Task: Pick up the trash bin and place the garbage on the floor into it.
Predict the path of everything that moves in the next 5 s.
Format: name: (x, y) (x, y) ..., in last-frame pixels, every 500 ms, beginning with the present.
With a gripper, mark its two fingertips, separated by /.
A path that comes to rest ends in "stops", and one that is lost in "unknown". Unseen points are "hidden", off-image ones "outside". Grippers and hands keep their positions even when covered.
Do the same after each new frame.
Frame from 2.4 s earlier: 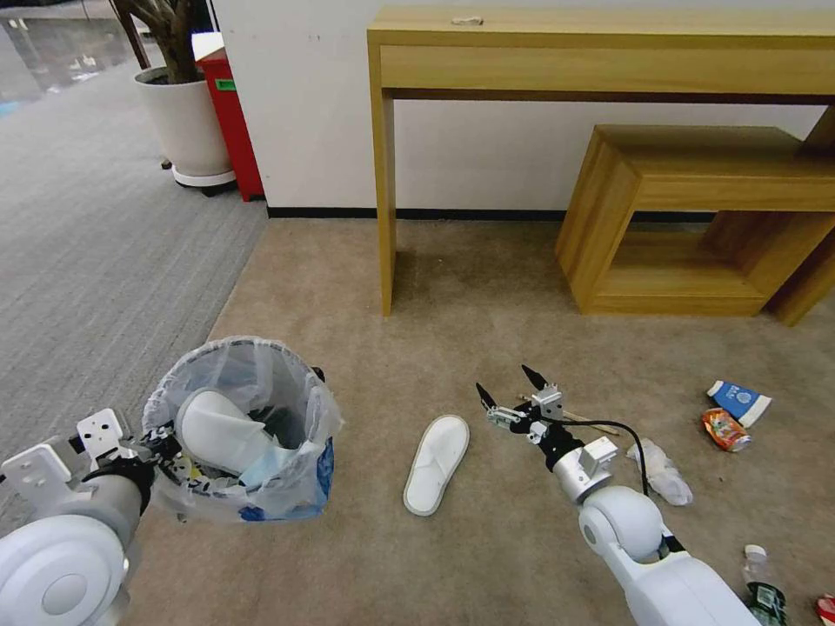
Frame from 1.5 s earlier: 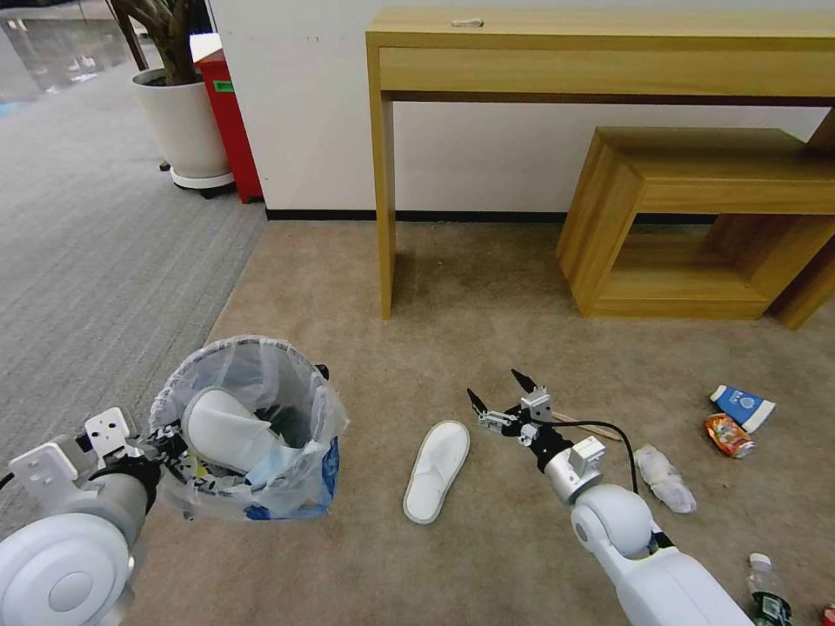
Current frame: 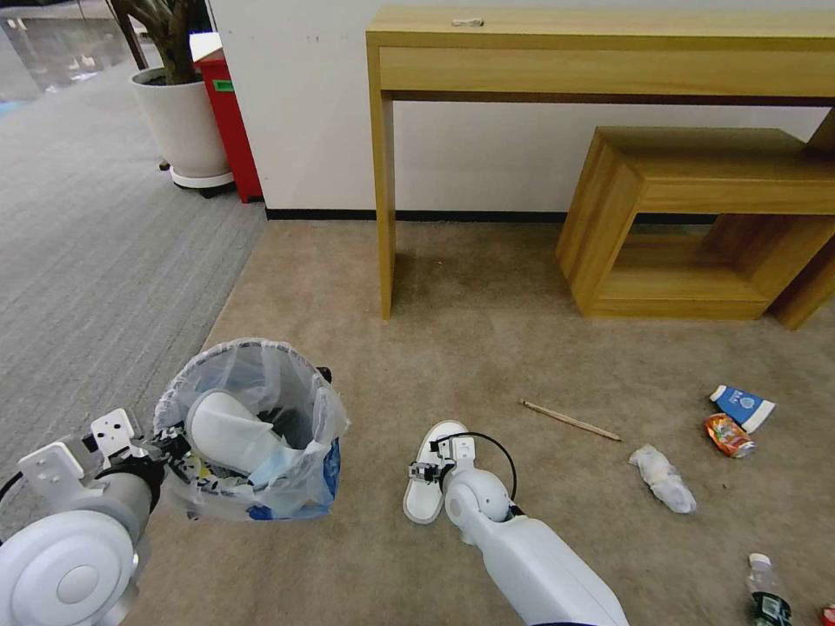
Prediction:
trash bin with plastic liner: (252, 432) (254, 431) (256, 429) (258, 430) (259, 430) (264, 433) (275, 440) (302, 452) (344, 474) (360, 479) (358, 474)
white slipper: (436, 472) (436, 472) (436, 472) (436, 471) (440, 471) (453, 449) (471, 390) (457, 315) (386, 296) (337, 323) (344, 353)
robot's left gripper: (182, 427)/(182, 427) (185, 426)/(185, 426) (187, 424)/(188, 424) (190, 425)/(190, 425) (190, 425)/(191, 424) (192, 425)/(193, 425) (202, 429)/(203, 429) (233, 434)/(234, 433) (280, 451)/(280, 451) (298, 451)/(299, 450) (291, 442)/(291, 442)
robot's right gripper: (457, 461)/(415, 463) (458, 452)/(416, 453) (454, 450)/(420, 452) (450, 450)/(432, 451) (450, 451)/(440, 452) (454, 450)/(454, 450) (468, 394)/(468, 394) (475, 299)/(475, 299) (402, 299)/(402, 300) (349, 328)/(349, 328) (365, 359)/(365, 359)

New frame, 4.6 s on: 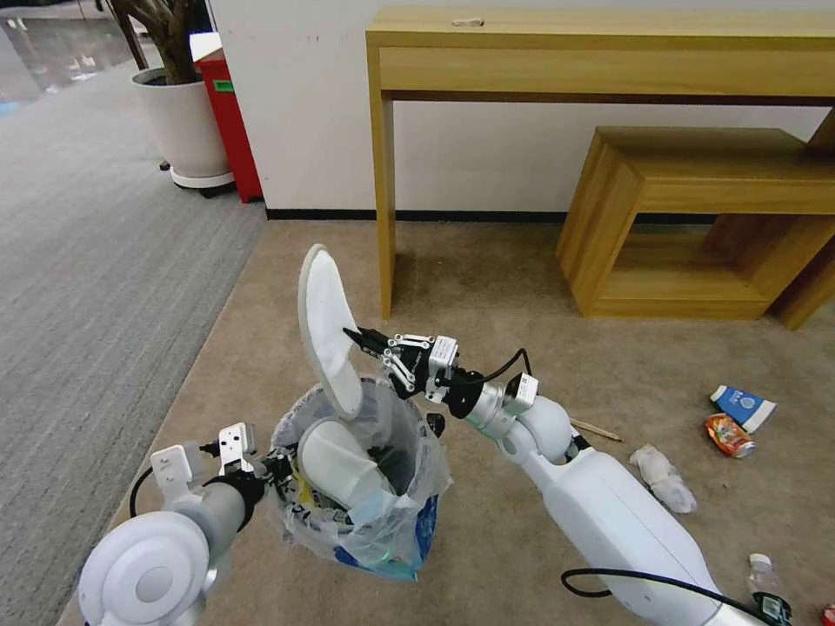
trash bin with plastic liner: (361, 479) (358, 473) (357, 472) (354, 470) (335, 461) (312, 458) (298, 456) (298, 453) (301, 453) stops
white slipper: (329, 330) (348, 357) (374, 406) (388, 455) (366, 450) (343, 449) (330, 450) (330, 446) (334, 446) stops
plastic water bottle with green label: (770, 604) (770, 604) (770, 604) (770, 604) hidden hidden (770, 604) (766, 601) (719, 557) (641, 499) (583, 464)
robot's left gripper: (296, 449)/(297, 449) (291, 442)/(292, 442) (293, 440)/(294, 440) (292, 437)/(293, 437) (278, 437)/(279, 437) (233, 437)/(234, 436) (232, 436)/(232, 436) (232, 432)/(232, 432) (236, 431)/(236, 431) stops
robot's right gripper: (348, 333)/(348, 333) (367, 361)/(367, 361) (378, 358)/(369, 375) (390, 351)/(369, 399) (437, 310)/(401, 356) (632, 238)/(570, 251) (757, 232)/(674, 249) (743, 263)/(665, 275) stops

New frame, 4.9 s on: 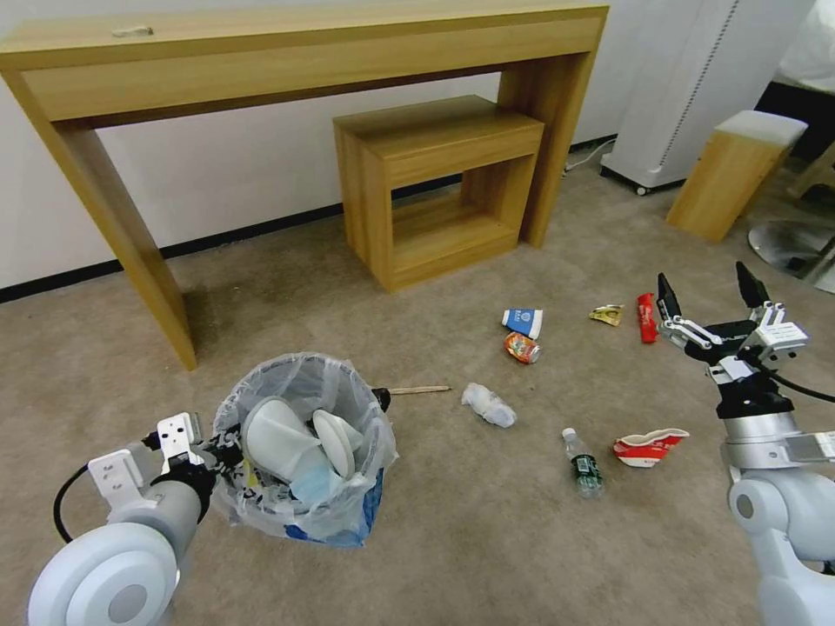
plastic water bottle with green label: (583, 464) (583, 464) (582, 465) (581, 467) (579, 469) (580, 469) (582, 466) (583, 464) (585, 472) (597, 511) (614, 555)
robot's right gripper: (740, 267)/(662, 279) (734, 269)/(657, 281) (727, 272)/(651, 283) (725, 271)/(650, 282) (727, 271)/(651, 282) (734, 269)/(658, 280) (724, 266)/(650, 276) (720, 261)/(647, 272) (722, 266)/(648, 276) (723, 272)/(649, 283) (688, 305)/(618, 312)

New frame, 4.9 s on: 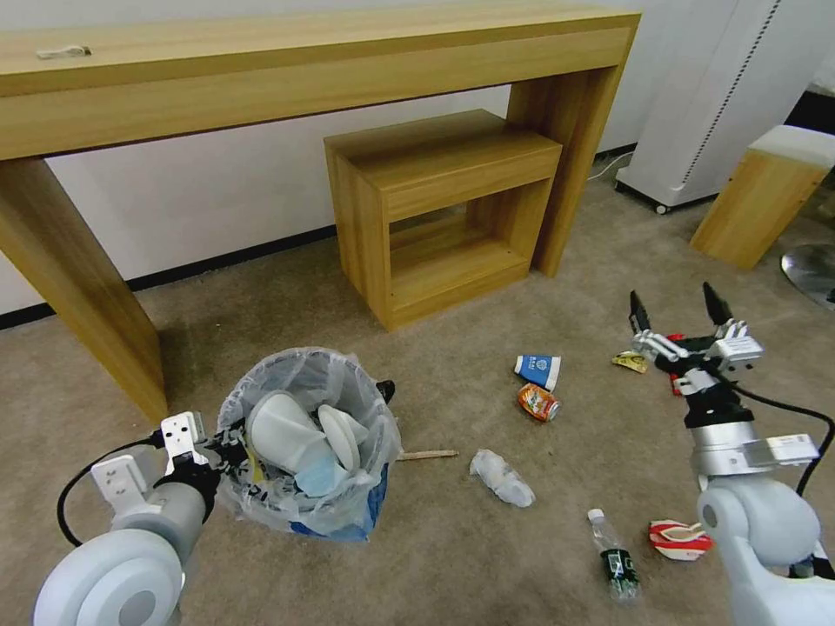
trash bin with plastic liner: (308, 445) (307, 440) (308, 441) (310, 442) (309, 445) (308, 446) (308, 444) (307, 443) (307, 441) (324, 459) (353, 489)
white slipper: (343, 438) (342, 436) (343, 437) (345, 439) (344, 442) (343, 444) (343, 441) (343, 439) (343, 438) (359, 455) (386, 482)
plastic water bottle with green label: (614, 556) (612, 550) (612, 550) (612, 550) (612, 550) (611, 550) (609, 550) (606, 550) (603, 540) (565, 493) (502, 426)
robot's left gripper: (243, 424)/(243, 424) (238, 416)/(238, 415) (239, 416)/(239, 416) (242, 416)/(242, 416) (239, 422)/(240, 421) (239, 421)/(240, 421) (239, 418)/(240, 418) (239, 417)/(240, 417) (240, 415)/(240, 415) (250, 426)/(251, 425) (290, 460)/(291, 460)
robot's right gripper: (707, 287)/(634, 296) (631, 410)/(574, 418) (621, 482)/(568, 488) (642, 528)/(589, 537) (638, 532)/(586, 543) (631, 546)/(587, 556) (633, 551)/(594, 559) (627, 555)/(596, 561) (615, 556)/(607, 558) (599, 469)/(594, 469) (502, 360)/(498, 363)

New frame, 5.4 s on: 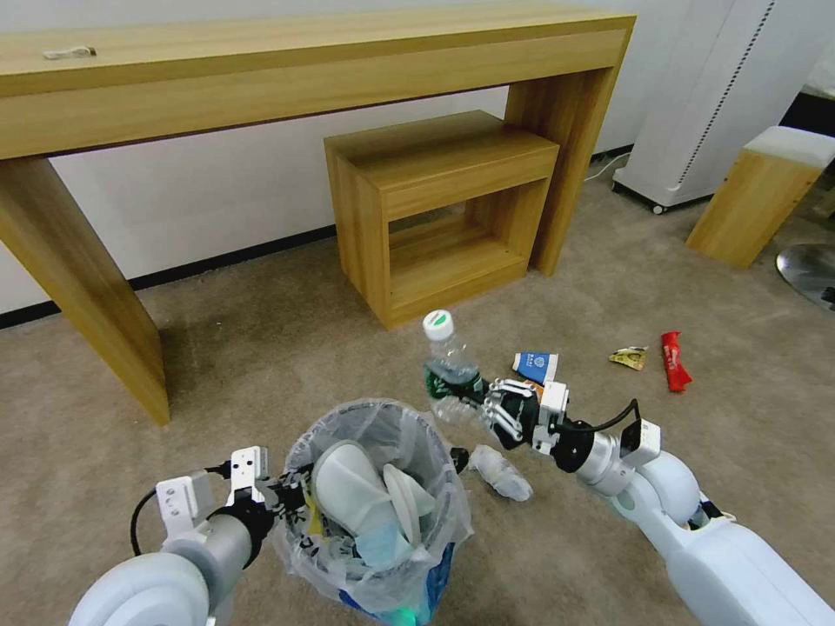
trash bin with plastic liner: (376, 513) (385, 514) (398, 519) (409, 522) (409, 517) (408, 513) (386, 494) (349, 475) (310, 455) (270, 436) (271, 437)
white slipper: (407, 503) (416, 504) (430, 509) (442, 513) (441, 510) (440, 507) (417, 483) (383, 465) (346, 448) (309, 432) (309, 432)
plastic water bottle with green label: (451, 372) (430, 424) (423, 438) (419, 440) (412, 459) (406, 479) (384, 466) (350, 451) (313, 436) (275, 421) (275, 421)
robot's left gripper: (311, 470)/(312, 470) (320, 468)/(321, 468) (339, 473)/(340, 473) (353, 481)/(353, 481) (352, 479)/(353, 479) (344, 466)/(344, 466) (327, 452)/(327, 452) (271, 438)/(271, 437) (220, 425)/(221, 425) (200, 418)/(201, 418) (203, 419)/(203, 419)
robot's right gripper: (448, 379)/(445, 384) (427, 436)/(427, 443) (417, 441)/(417, 448) (417, 425)/(416, 431) (420, 407)/(416, 436) (430, 399)/(423, 470) (455, 370)/(434, 437) (586, 333)/(531, 343) (633, 395)/(575, 395) (669, 428)/(609, 426) (719, 466)/(655, 473)

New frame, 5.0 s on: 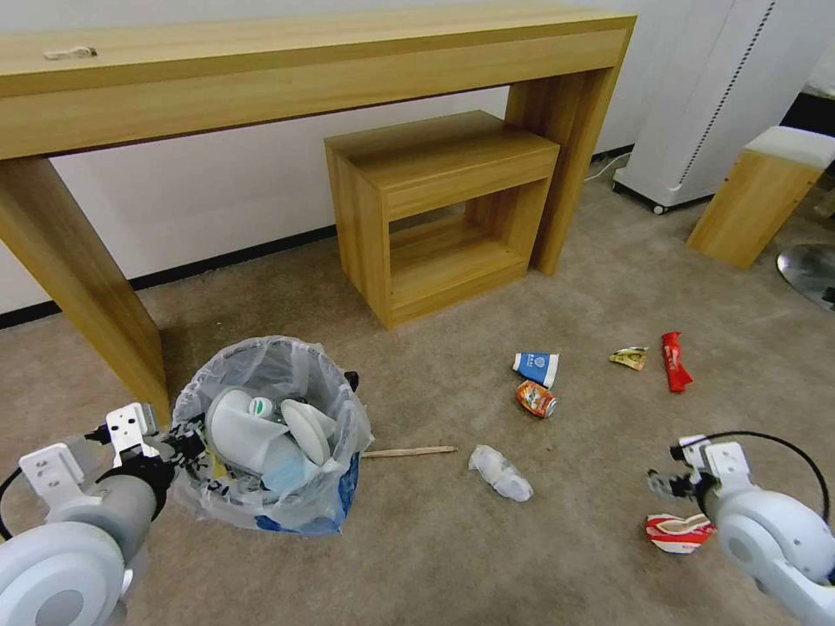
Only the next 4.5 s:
trash bin with plastic liner: (271, 437) (280, 438) (284, 437) (289, 436) (289, 435) (286, 434) (287, 435) (288, 437) stops
white slipper: (309, 432) (317, 433) (321, 432) (324, 431) (325, 430) (321, 430) (322, 431) (323, 433) stops
plastic water bottle with green label: (275, 421) (283, 423) (287, 422) (291, 421) (292, 420) (288, 419) (290, 419) (291, 421) stops
robot's left gripper: (203, 419)/(203, 419) (212, 420)/(212, 419) (216, 419)/(217, 419) (218, 416)/(218, 416) (222, 416)/(223, 416) (217, 416)/(217, 415) (219, 415)/(219, 415) stops
robot's right gripper: (719, 466)/(655, 473) (723, 528)/(651, 510) (685, 551)/(623, 511) (706, 566)/(647, 518) (708, 561)/(655, 510) (697, 549)/(651, 498) (691, 527)/(650, 478) (719, 518)/(675, 470) (722, 526)/(678, 479) (709, 529)/(667, 486)

